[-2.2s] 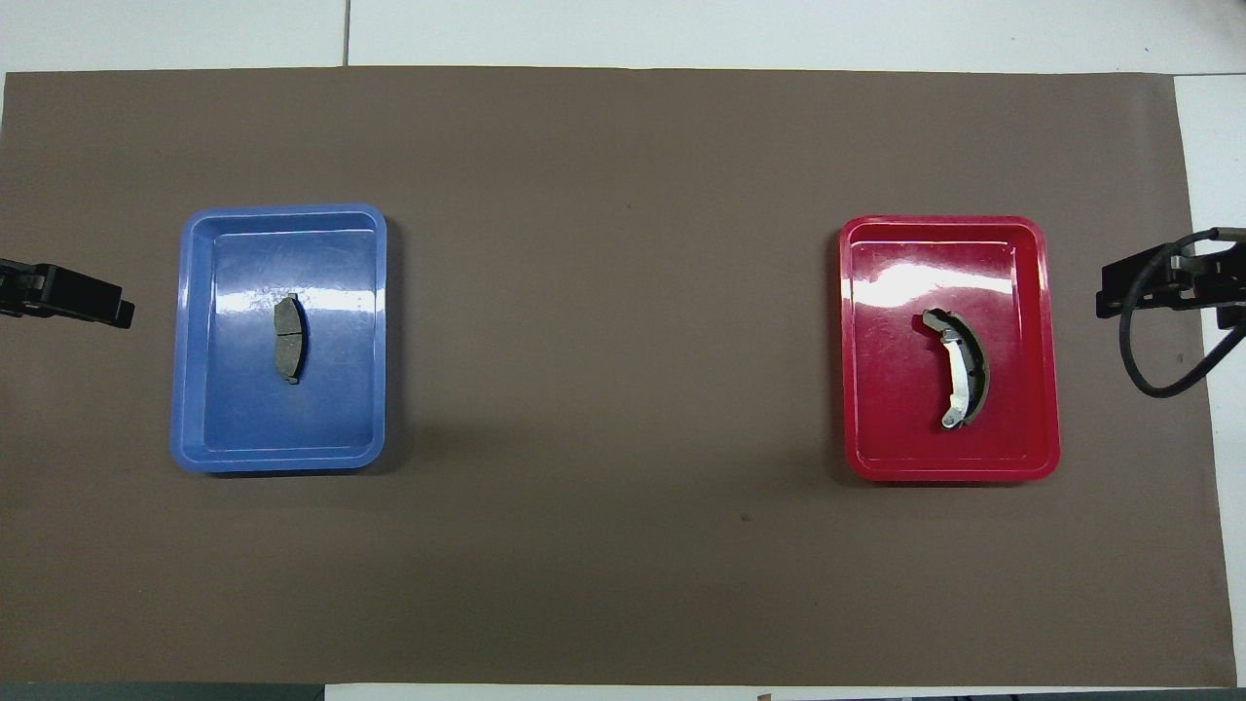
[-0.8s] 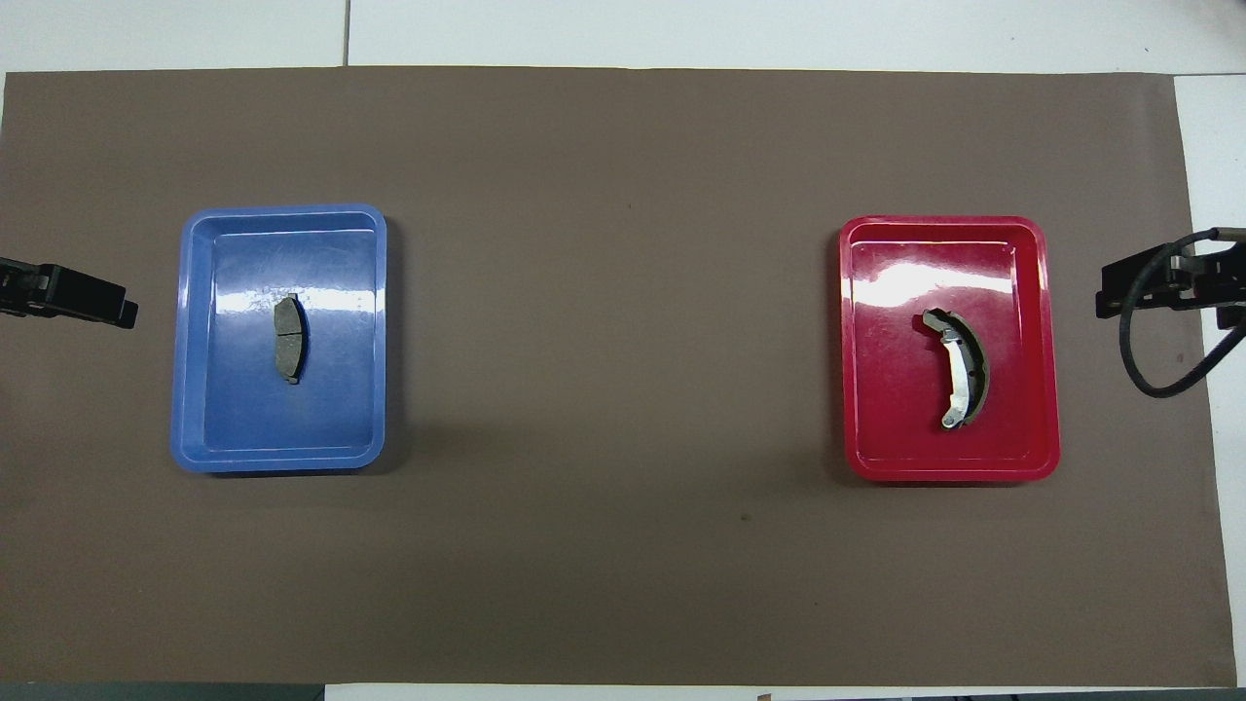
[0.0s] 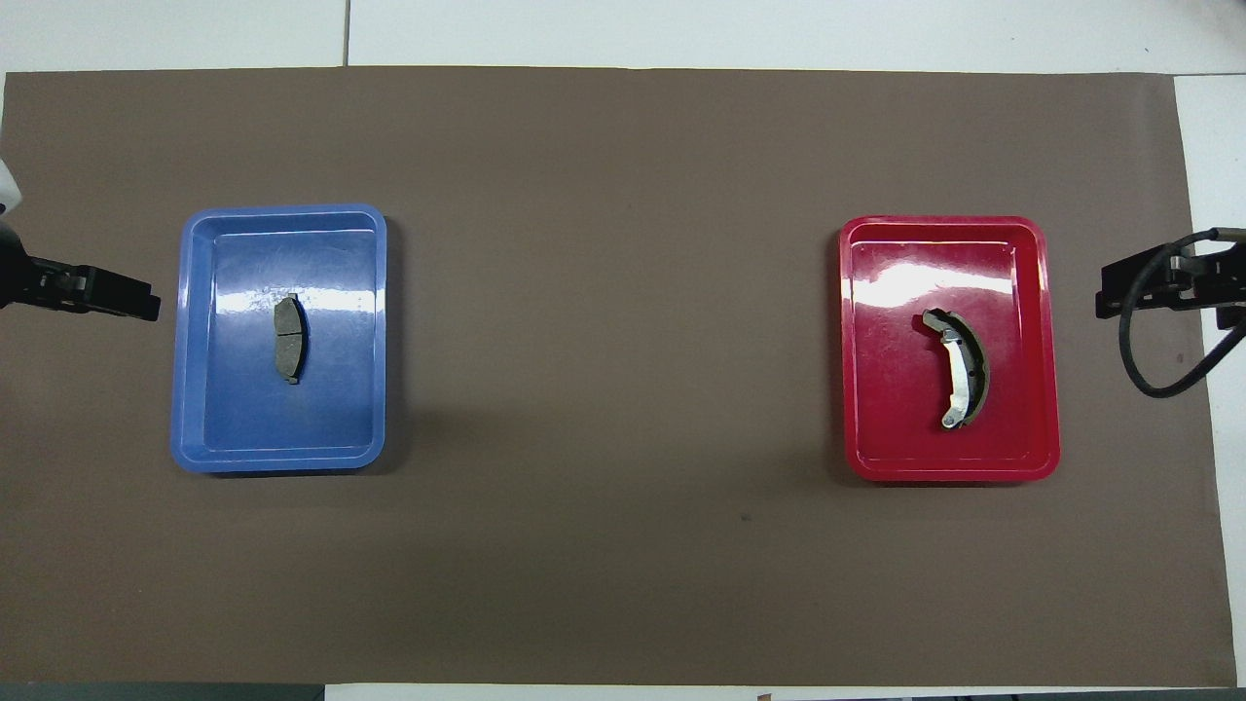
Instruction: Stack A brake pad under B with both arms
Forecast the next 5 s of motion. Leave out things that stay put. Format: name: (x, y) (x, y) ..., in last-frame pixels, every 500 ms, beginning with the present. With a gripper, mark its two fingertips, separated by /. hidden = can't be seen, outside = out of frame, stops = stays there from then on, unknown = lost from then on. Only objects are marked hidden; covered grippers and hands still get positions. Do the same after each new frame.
small grey brake pad: (288, 339) (288, 339) (288, 339) (288, 339) (286, 330) (310, 302) (448, 317) (563, 335) (604, 341) hidden (602, 339)
curved brake shoe with silver rib: (958, 366) (958, 366) (958, 366) (958, 366) (958, 366) (957, 367) (957, 369) (974, 349) (1008, 323) (998, 312) (907, 307)
robot's left gripper: (137, 303)/(44, 295) (226, 313)/(150, 310) (298, 312)/(233, 310) (311, 339)/(250, 341) (298, 339)/(270, 341) (312, 297)/(281, 295) (462, 312)/(430, 309) (584, 337)/(554, 335) (633, 343)/(604, 343) (621, 335)/(586, 336) (609, 315)/(540, 321)
robot's right gripper: (1224, 314)/(1109, 304) (1168, 314)/(1064, 307) (1055, 335)/(975, 341) (1013, 347)/(942, 355) (1001, 351)/(933, 360) (990, 355)/(937, 363) (976, 363)/(945, 368) (997, 341)/(964, 347) (1043, 311)/(1006, 318) (1023, 304)/(981, 310) (930, 296)/(890, 300)

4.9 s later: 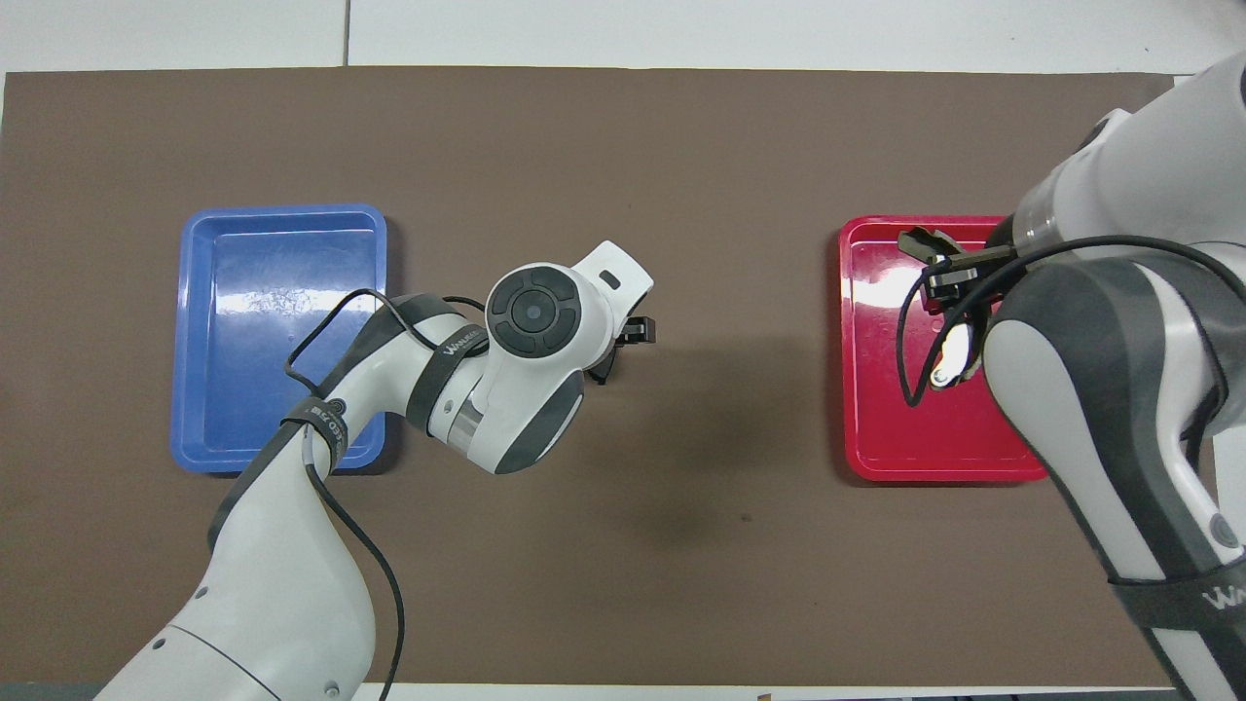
curved brake shoe with silver rib: (950, 306) (806, 311) hidden hidden hidden hidden hidden hidden (609, 343) stops
robot's left gripper: (627, 326)/(559, 330) (510, 301)/(433, 303) (297, 312)/(215, 305) (170, 344)/(75, 334) (148, 339)/(52, 330) (153, 335)/(57, 324) (152, 318)/(53, 315) (148, 304)/(49, 301) stops
robot's right gripper: (977, 297)/(936, 303) (824, 307)/(786, 309) (681, 326)/(647, 325) (646, 333)/(615, 331) (646, 336)/(616, 336) (647, 341)/(616, 343) (642, 335)/(612, 337) (641, 335)/(611, 336) (637, 333)/(606, 335) (637, 333)/(606, 335) (648, 333)/(580, 338)

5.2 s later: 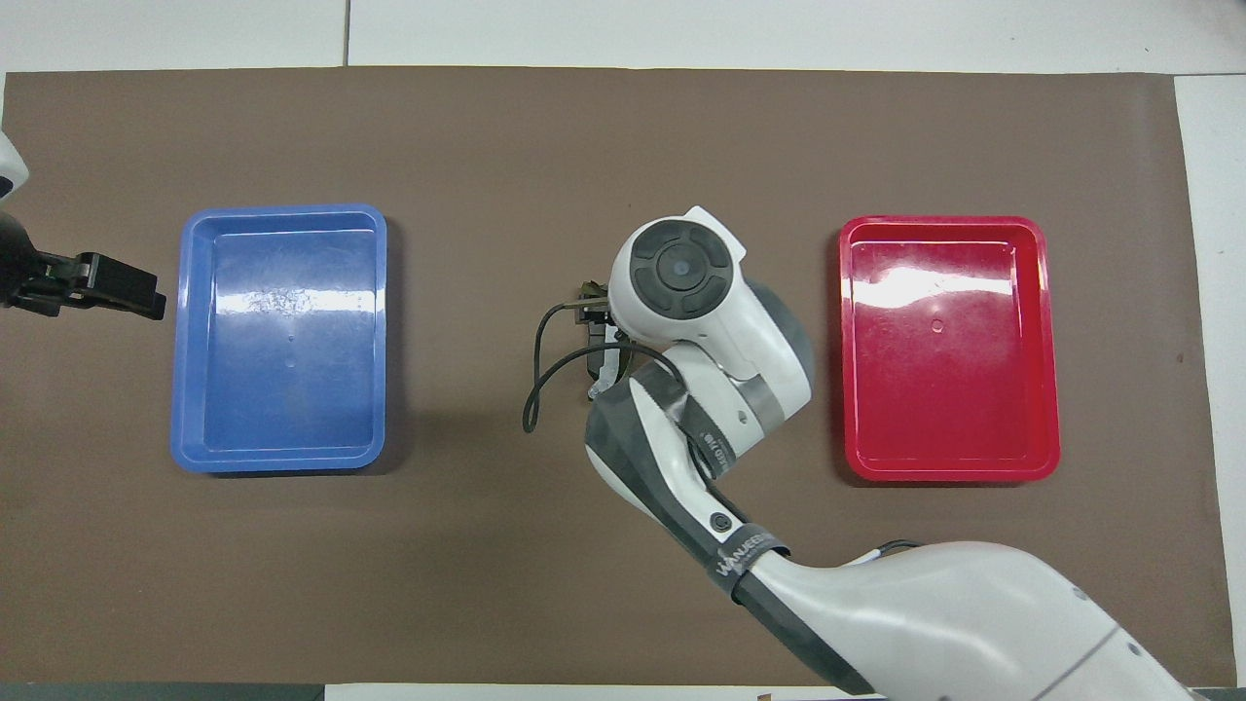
robot's right gripper: (690, 305)/(617, 306) (932, 234)/(841, 223) (1091, 265)/(983, 251) outside/(1128, 306) (1231, 323)/(1114, 311) stops

